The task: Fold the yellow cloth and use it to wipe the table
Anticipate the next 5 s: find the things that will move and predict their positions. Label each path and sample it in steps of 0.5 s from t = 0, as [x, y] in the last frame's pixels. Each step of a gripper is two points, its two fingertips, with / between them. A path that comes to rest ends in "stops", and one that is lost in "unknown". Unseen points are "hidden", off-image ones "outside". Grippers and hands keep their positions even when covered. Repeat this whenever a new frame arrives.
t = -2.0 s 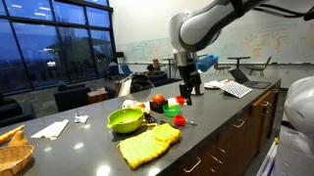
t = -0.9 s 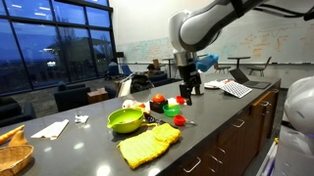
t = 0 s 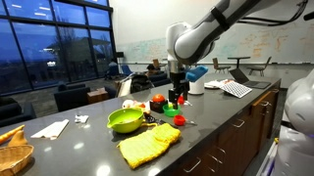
yellow knitted cloth: [148, 145] [148, 145] [148, 145] [148, 145] [148, 145] [148, 145] [148, 145] [147, 145] [146, 144] [143, 146] [141, 148]
gripper: [185, 101]/[176, 109] [184, 116]/[174, 123] [184, 119]/[174, 126] [184, 121]/[174, 128] [180, 127]/[171, 134] [177, 131]/[169, 138] [176, 132]/[170, 137] [169, 134]/[168, 135] [162, 129]/[162, 130] [151, 130]/[150, 131] [144, 136]/[143, 137]

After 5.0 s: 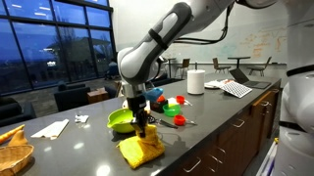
yellow knitted cloth: [141, 148] [140, 150] [141, 149] [141, 148] [141, 148] [141, 147] [140, 148] [138, 149] [131, 153] [129, 153] [132, 152]
gripper: [144, 136]/[143, 137] [138, 148]/[137, 149] [137, 149]/[136, 152] [138, 139]/[133, 146] [140, 128]/[135, 135] [145, 134]/[143, 136] [146, 144]/[146, 144] [142, 151]/[142, 151] [130, 154]/[130, 154] [119, 157]/[119, 157] [123, 152]/[123, 153]

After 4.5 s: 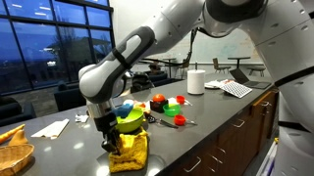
yellow knitted cloth: [129, 153] [132, 152] [135, 151] [139, 150] [146, 149] [156, 144] [167, 140] [168, 139] [153, 143] [134, 150] [118, 157]
gripper: [118, 157]/[118, 157] [123, 152]/[123, 152] [135, 145]/[135, 145] [141, 148]/[141, 148] [149, 145]/[149, 145] [161, 140]/[161, 140] [173, 136]/[173, 136] [170, 137]/[170, 137] [153, 143]/[153, 143] [133, 149]/[133, 149] [117, 154]/[117, 154]

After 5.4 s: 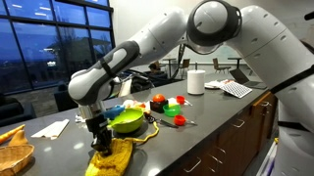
yellow knitted cloth: [110, 160] [112, 156] [125, 149] [139, 144] [153, 141] [160, 138] stops
gripper: [109, 157]/[109, 157] [113, 153]/[113, 153] [124, 146]/[124, 146] [141, 141]/[141, 141] [156, 138]/[156, 138] [162, 136]/[160, 138] [164, 132]/[159, 139] [162, 128]/[153, 137] [157, 124]/[148, 133] [154, 120]/[142, 128] [155, 112]/[143, 120]

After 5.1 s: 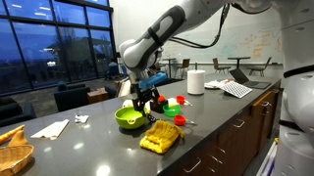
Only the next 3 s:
gripper: [157, 108]/[145, 117] [164, 96]/[152, 103] [173, 86]/[161, 92] [177, 81]/[165, 86] [187, 78]/[175, 83] [193, 78]/[180, 82] [193, 78]/[180, 82]

